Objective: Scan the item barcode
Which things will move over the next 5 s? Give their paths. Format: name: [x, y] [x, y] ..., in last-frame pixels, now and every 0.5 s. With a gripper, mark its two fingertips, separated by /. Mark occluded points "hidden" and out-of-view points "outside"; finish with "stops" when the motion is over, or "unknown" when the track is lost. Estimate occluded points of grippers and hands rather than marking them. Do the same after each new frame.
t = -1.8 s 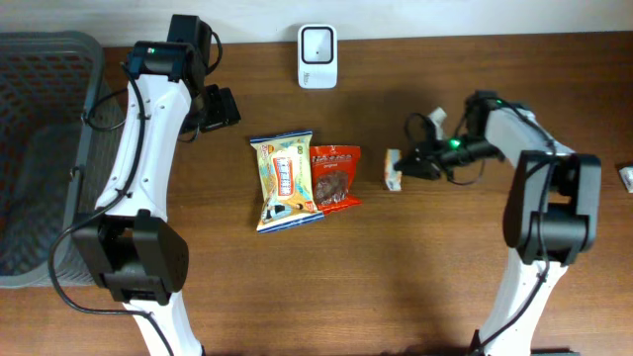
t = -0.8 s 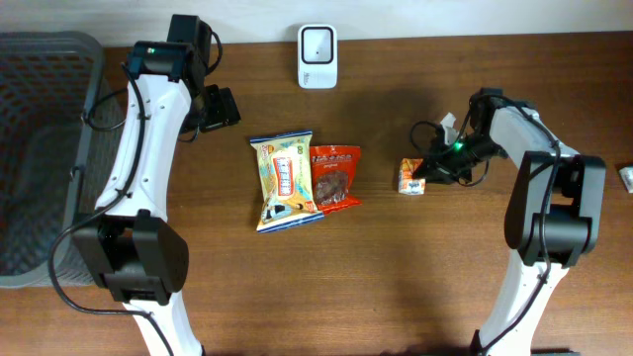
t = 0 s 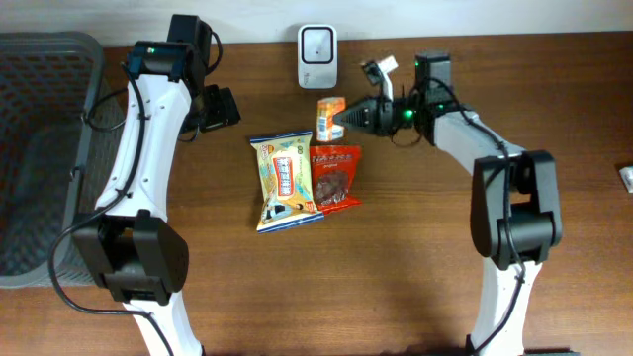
small orange box: [330, 119] [313, 105] [310, 91] [353, 67] [338, 12] hidden hidden hidden [590, 151] stops
robot's right gripper: [337, 122]/[337, 121] [318, 106]/[317, 106] [316, 96]/[316, 96] [358, 71]/[358, 71] [346, 28]/[346, 28] [328, 49]/[328, 49] [439, 23]/[440, 23] [618, 130]/[619, 130] [579, 131]/[620, 156] [366, 136]/[398, 143] [316, 173]/[354, 171]

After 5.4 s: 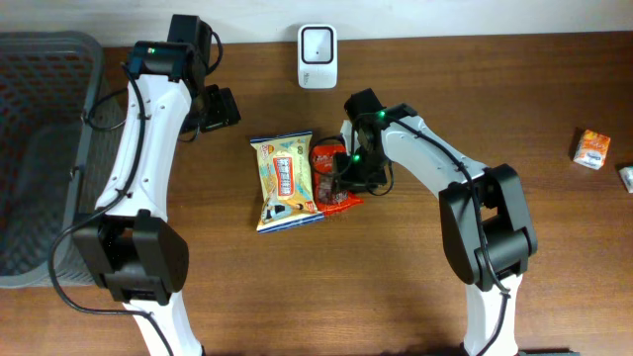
red snack pouch: [334, 179] [362, 176] [390, 172] [418, 169] [418, 169] [415, 172] [419, 172] [360, 133] [393, 151] [425, 169] [419, 171]
robot's right gripper: [336, 190]/[345, 190] [426, 167]/[427, 167] [422, 169]/[429, 170] [389, 176]/[422, 168] [368, 181]/[398, 159] [392, 189]/[423, 168] [402, 172]/[408, 170] [360, 127]/[361, 127] [376, 141]/[378, 143] [463, 150]/[489, 161] [430, 174]/[433, 174]

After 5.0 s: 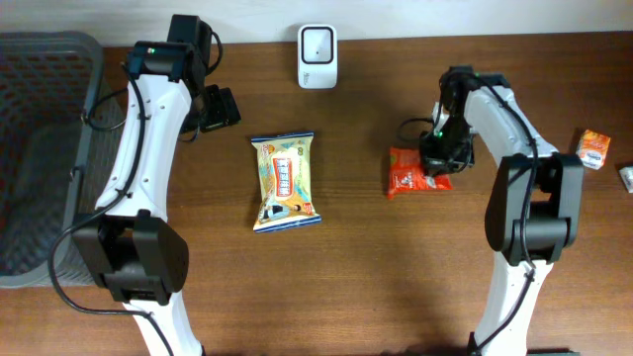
red snack pouch: [419, 171] [422, 171] [426, 185] [397, 169] [382, 167] [376, 166] stops
robot's left gripper: [178, 138]/[226, 123] [178, 138]/[226, 123] [178, 138]/[226, 123] [178, 138]/[226, 123] [178, 138]/[226, 123] [178, 138]/[226, 123] [178, 138]/[226, 123] [178, 138]/[226, 123] [178, 138]/[226, 123] [180, 137]/[228, 122] [278, 165]/[324, 166]
robot's right gripper: [430, 174]/[433, 174] [428, 158]/[428, 158] [433, 185]/[433, 185] [400, 169]/[402, 169] [400, 161]/[414, 163] [405, 151]/[433, 156] [365, 174]/[406, 179] [383, 149]/[426, 157] [308, 150]/[346, 154] [435, 117]/[470, 139] [452, 116]/[486, 140]

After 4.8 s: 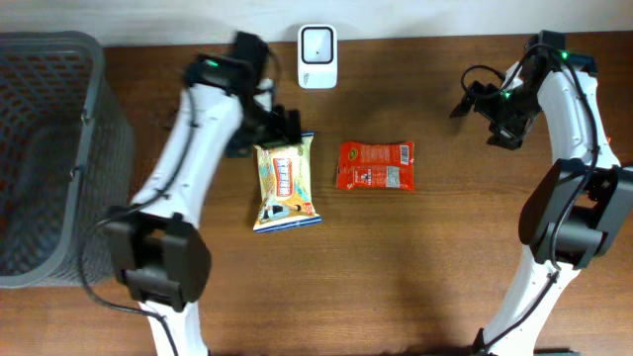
yellow snack bag: [285, 182] [284, 181] [286, 171] [300, 148] [290, 165] [286, 167] [280, 174] [280, 178] [281, 177] [283, 172] [285, 170]
robot's left gripper: [250, 152]/[296, 142] [280, 174]/[315, 180] [304, 162]/[304, 162] [312, 129]/[312, 129] [245, 169]/[273, 165] [289, 154]/[289, 154] [281, 147]/[281, 147] [270, 202]/[270, 202] [287, 161]/[287, 161] [259, 126]/[304, 122] [282, 176]/[296, 176]

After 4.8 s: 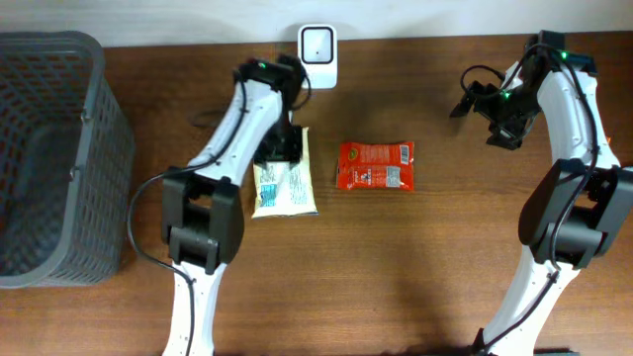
red snack pouch: [376, 166] [376, 166] [376, 166] [376, 166] [376, 166] [376, 166] [376, 164] [377, 162] [378, 159] [378, 158] [353, 172]
robot's left gripper: [270, 167]/[291, 166] [282, 162]/[301, 163] [269, 158]/[313, 161] [220, 154]/[265, 147] stops
robot's right gripper: [452, 116]/[486, 140] [452, 116]/[486, 140] [452, 116]/[486, 140] [452, 116]/[486, 140] [452, 116]/[486, 140] [365, 142]/[402, 148] [356, 188]/[389, 160] [366, 161]/[374, 156] [362, 139]/[373, 139] [363, 169]/[387, 155] [346, 153]/[351, 152]

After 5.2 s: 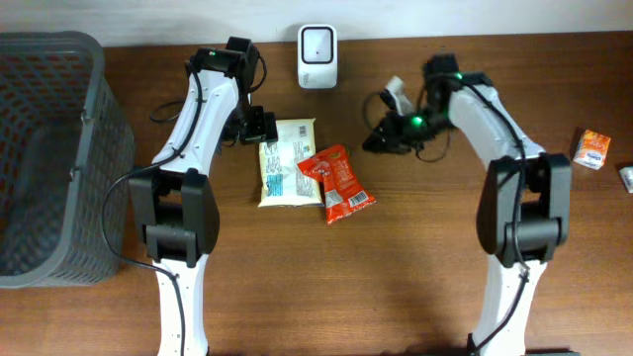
red snack pouch: [337, 182] [337, 182] [337, 183] [359, 166] [384, 162] [409, 166] [421, 166] [403, 161] [353, 155] [375, 168] [376, 168]
robot's right gripper: [364, 147]/[367, 148] [336, 174]/[353, 168] [326, 189]/[343, 183] [345, 163]/[345, 163] [402, 164]/[402, 164] [397, 159]/[420, 161] [390, 169]/[426, 162] [389, 160]/[391, 159] [350, 162]/[353, 163] [411, 160]/[429, 169] [358, 167]/[379, 160]

